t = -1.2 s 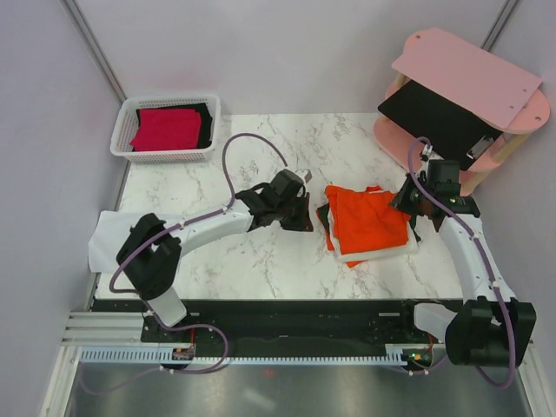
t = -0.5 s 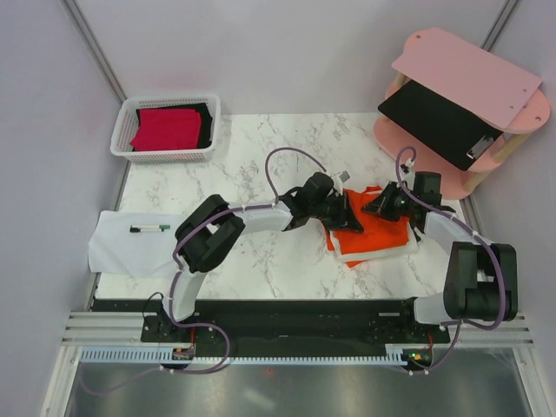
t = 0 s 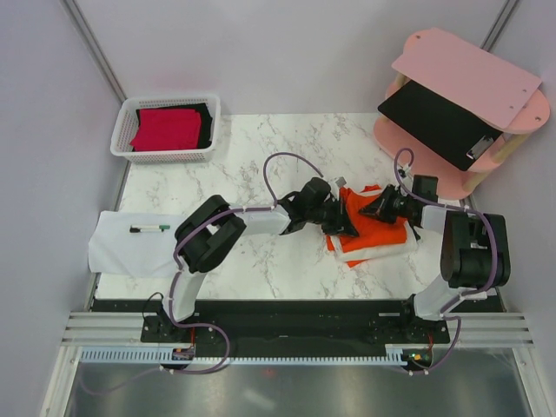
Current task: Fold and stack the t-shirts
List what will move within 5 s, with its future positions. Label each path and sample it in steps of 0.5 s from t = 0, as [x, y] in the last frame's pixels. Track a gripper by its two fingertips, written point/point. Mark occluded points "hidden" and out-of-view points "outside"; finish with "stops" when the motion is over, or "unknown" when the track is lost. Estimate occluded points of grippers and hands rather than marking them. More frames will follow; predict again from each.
stack of folded t-shirts with orange top: [368, 225] [368, 225] [368, 225] [368, 225] [368, 225] [368, 225] [368, 225] [377, 226] [401, 235] [424, 252] [438, 256]
robot's left gripper: [358, 236]/[358, 236] [336, 210]/[336, 210] [344, 213]/[344, 213] [333, 217]/[333, 217] [316, 205]/[316, 205] [261, 219]/[261, 219] [251, 225]/[251, 225] [249, 230]/[249, 230] stops
robot's right gripper: [360, 211]/[360, 211] [362, 185]/[362, 185] [360, 228]/[360, 228] [361, 239]/[361, 239] [366, 204]/[366, 204] [310, 218]/[310, 218] [316, 225]/[316, 225] [332, 210]/[332, 210] [364, 213]/[364, 213] [379, 233]/[379, 233] [391, 245]/[391, 245]

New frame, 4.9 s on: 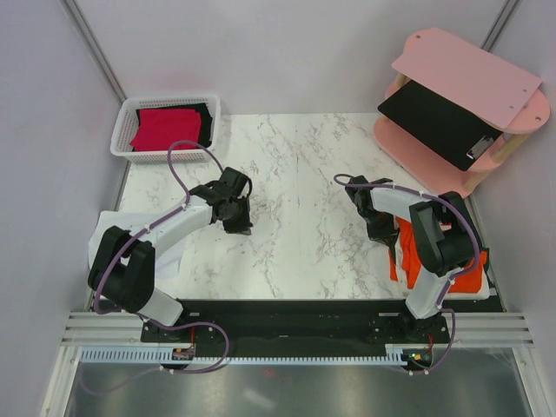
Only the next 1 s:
robot's left gripper: [250, 232]/[250, 232] [240, 231]/[254, 230] [228, 219]/[256, 215]
robot's right gripper: [390, 245]/[390, 245] [379, 236]/[385, 236] [325, 202]/[352, 199]

